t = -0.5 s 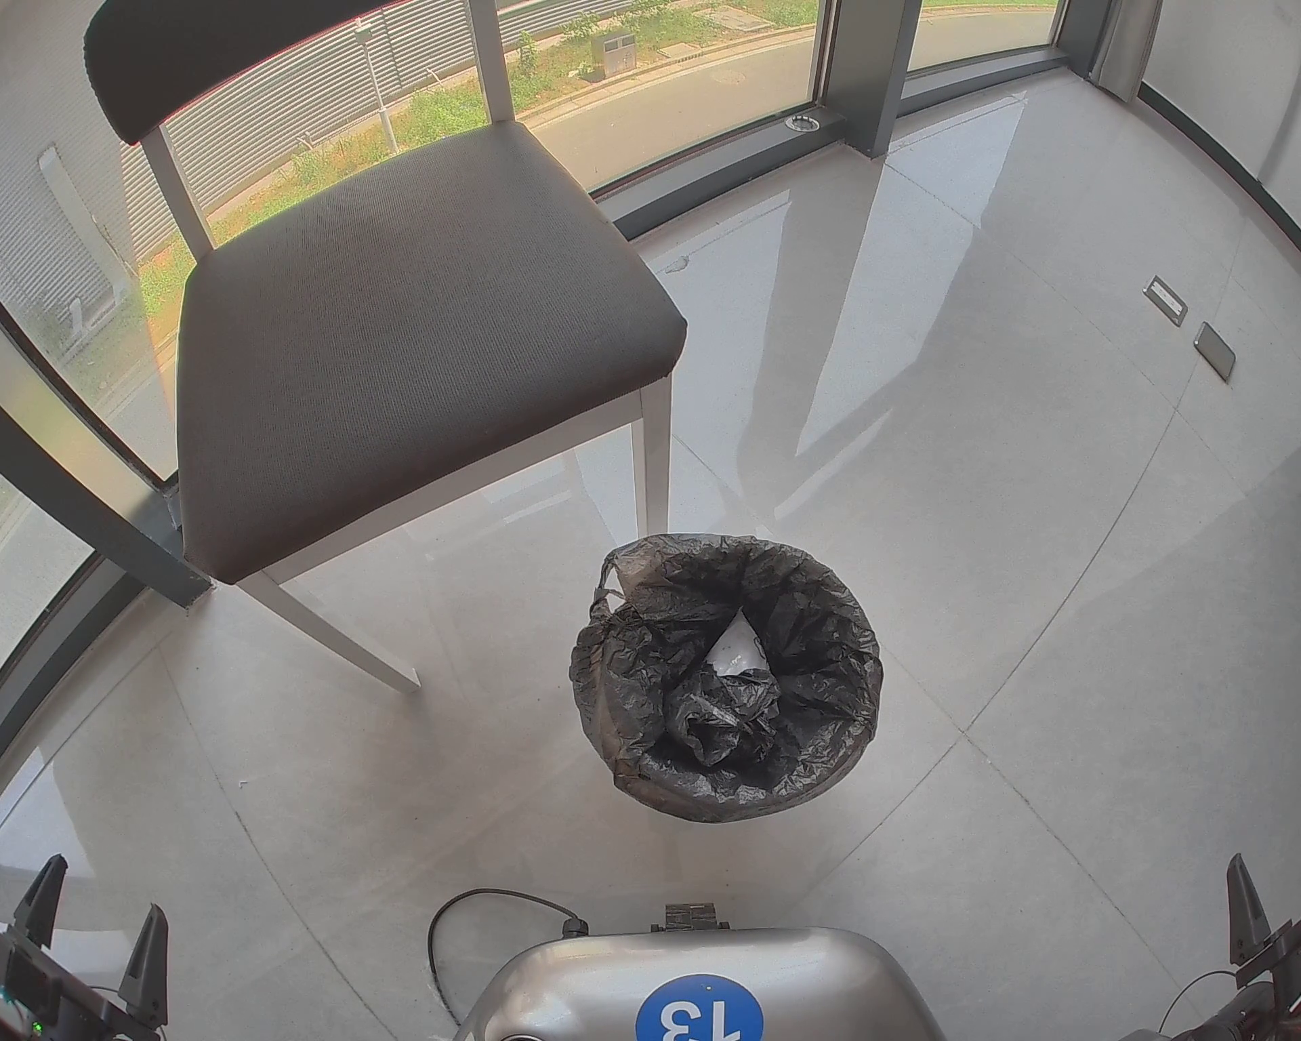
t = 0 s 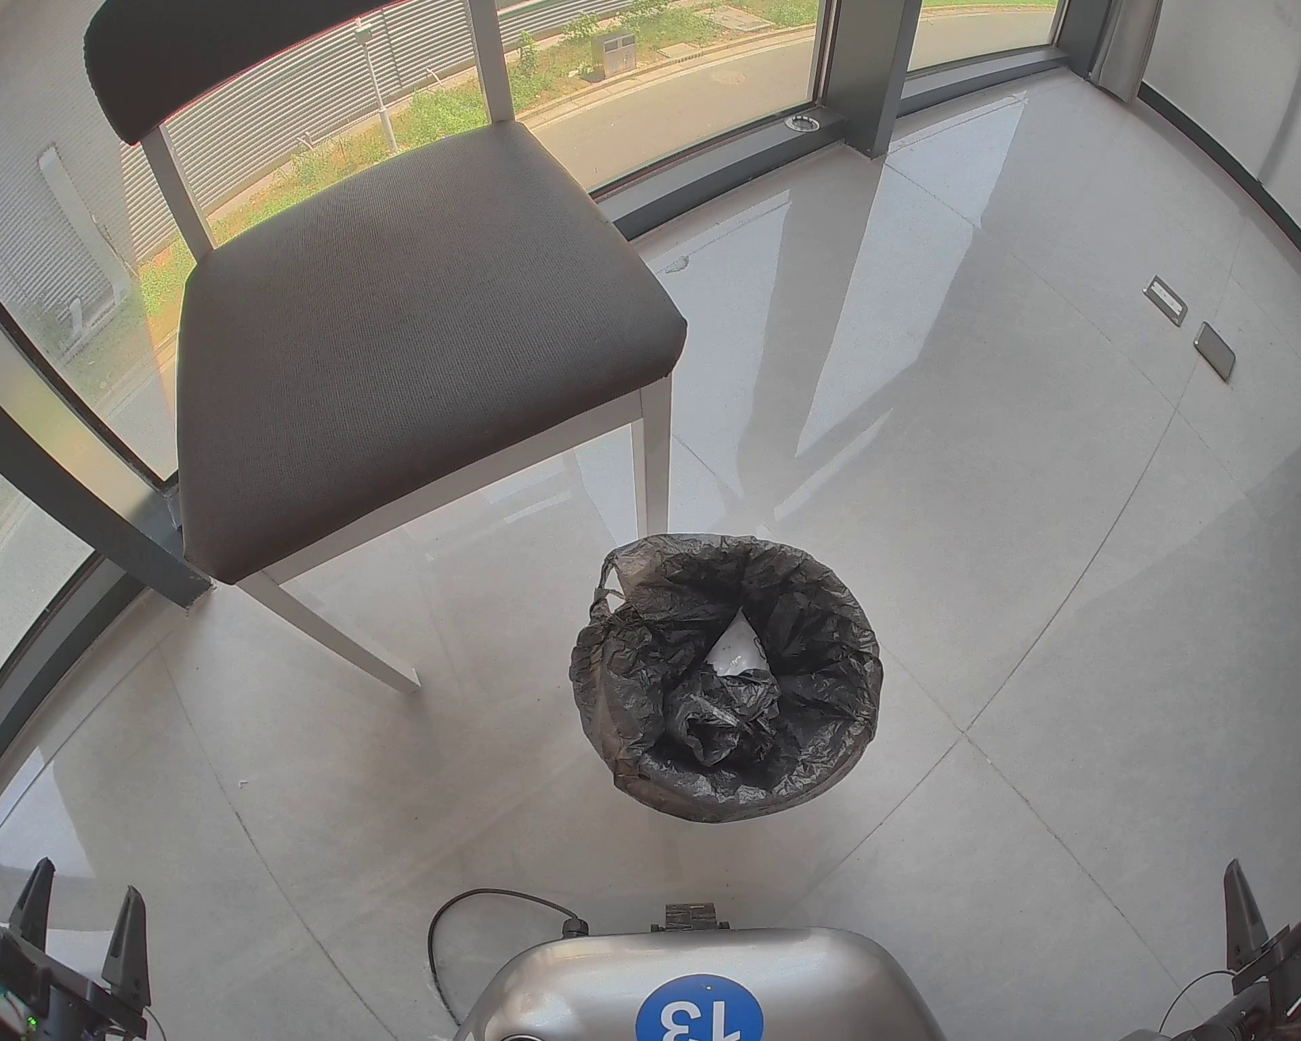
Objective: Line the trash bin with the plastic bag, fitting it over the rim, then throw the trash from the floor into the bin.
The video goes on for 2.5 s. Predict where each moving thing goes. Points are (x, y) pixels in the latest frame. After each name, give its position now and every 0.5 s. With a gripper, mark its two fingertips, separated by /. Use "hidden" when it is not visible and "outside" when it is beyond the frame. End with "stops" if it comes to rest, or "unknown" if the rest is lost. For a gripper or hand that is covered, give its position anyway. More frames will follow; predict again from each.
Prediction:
robot's left gripper: (54, 866)/(140, 897) (98, 885)/(193, 943) (90, 877)/(184, 933) stops
robot's right gripper: (1241, 858)/outside (1211, 894)/(1279, 834) (1248, 853)/outside (1222, 877)/(1292, 825) (1227, 872)/(1295, 824) unknown

